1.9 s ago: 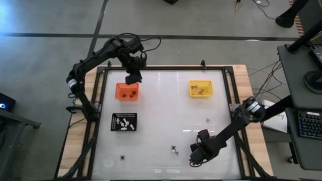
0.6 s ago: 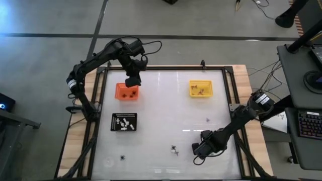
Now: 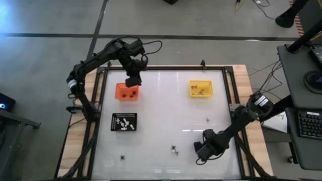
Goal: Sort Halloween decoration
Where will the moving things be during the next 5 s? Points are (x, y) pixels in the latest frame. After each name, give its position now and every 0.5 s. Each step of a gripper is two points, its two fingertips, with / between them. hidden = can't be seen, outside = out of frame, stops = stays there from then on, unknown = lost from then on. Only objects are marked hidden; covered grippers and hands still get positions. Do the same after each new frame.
robot's left gripper: (141, 83)/(140, 85) (141, 83)/(140, 85) (139, 81)/(139, 84) (136, 79)/(136, 82) (130, 76)/(130, 79) (128, 72)/(128, 76) stops
robot's right gripper: (209, 146)/(209, 146) (204, 142)/(204, 142) (196, 132)/(196, 132) (183, 121)/(183, 121) (173, 107)/(173, 107) (163, 93)/(163, 93) (151, 86)/(151, 86) (146, 87)/(146, 87) (138, 89)/(138, 88) (133, 90)/(133, 90) (132, 91)/(133, 90)

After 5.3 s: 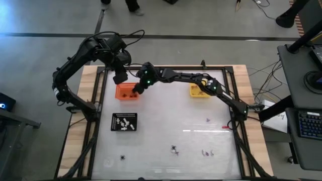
robot's left gripper: (126, 72)/(127, 75) (128, 79)/(128, 82) (126, 94)/(126, 97) (124, 102)/(124, 105) (122, 103)/(122, 106) (125, 102)/(125, 105) stops
robot's right gripper: (133, 89)/(134, 88) (149, 84)/(150, 82) (163, 89)/(165, 86) (175, 106)/(177, 102) (186, 118)/(189, 115) (192, 135)/(196, 132) (200, 150)/(204, 147) (202, 150)/(206, 148) (203, 152)/(205, 151) (199, 151)/(200, 151) (183, 138)/(184, 138)

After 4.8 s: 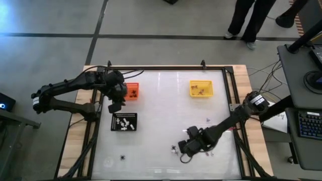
robot's right gripper: (190, 145)/(190, 145) (172, 129)/(172, 129) (157, 114)/(157, 114) (145, 108)/(145, 108) (135, 115)/(135, 115) (130, 120)/(130, 119) (132, 120)/(134, 118) (158, 123)/(160, 120) (169, 126)/(171, 123) (170, 130)/(172, 127) (190, 122)/(193, 120)

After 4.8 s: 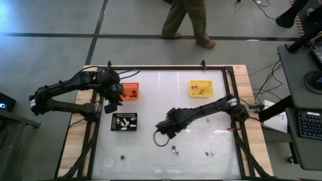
robot's right gripper: (180, 125)/(183, 123) (200, 120)/(203, 118) (208, 120)/(211, 119) (206, 119)/(209, 118) (206, 119)/(209, 119) (207, 119)/(210, 120) (208, 120)/(211, 120) (209, 120)/(210, 120) (209, 120)/(209, 120) (203, 112)/(203, 112) (202, 94)/(202, 94)

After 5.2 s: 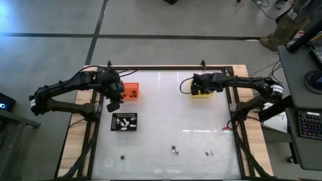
robot's left gripper: (123, 99)/(123, 102) (123, 99)/(124, 102) (123, 99)/(124, 102) (123, 98)/(124, 101) (123, 98)/(123, 101) (121, 104)/(121, 107) stops
robot's right gripper: (203, 90)/(203, 90) (204, 89)/(206, 89) (201, 89)/(204, 88) (205, 102)/(208, 100) (207, 121)/(211, 119) (184, 140)/(187, 137) (176, 151)/(178, 147) (174, 153)/(175, 149) (175, 151)/(175, 148) (176, 152)/(176, 152) (176, 146)/(176, 146)

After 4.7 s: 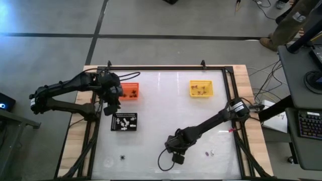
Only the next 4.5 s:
robot's left gripper: (120, 105)/(120, 108) (120, 105)/(120, 108) (120, 105)/(120, 108) (120, 105)/(120, 108) (120, 105)/(120, 108) (120, 105)/(120, 108) (120, 101)/(120, 104) (119, 96)/(119, 99) (117, 91)/(118, 95) (117, 91)/(118, 94)
robot's right gripper: (179, 150)/(179, 150) (171, 143)/(171, 143) (174, 142)/(174, 142) (176, 142)/(176, 141) (175, 141)/(176, 140) (170, 137)/(170, 137) (151, 118)/(152, 118) (141, 97)/(141, 97) (133, 92)/(133, 91) (129, 92)/(130, 91)

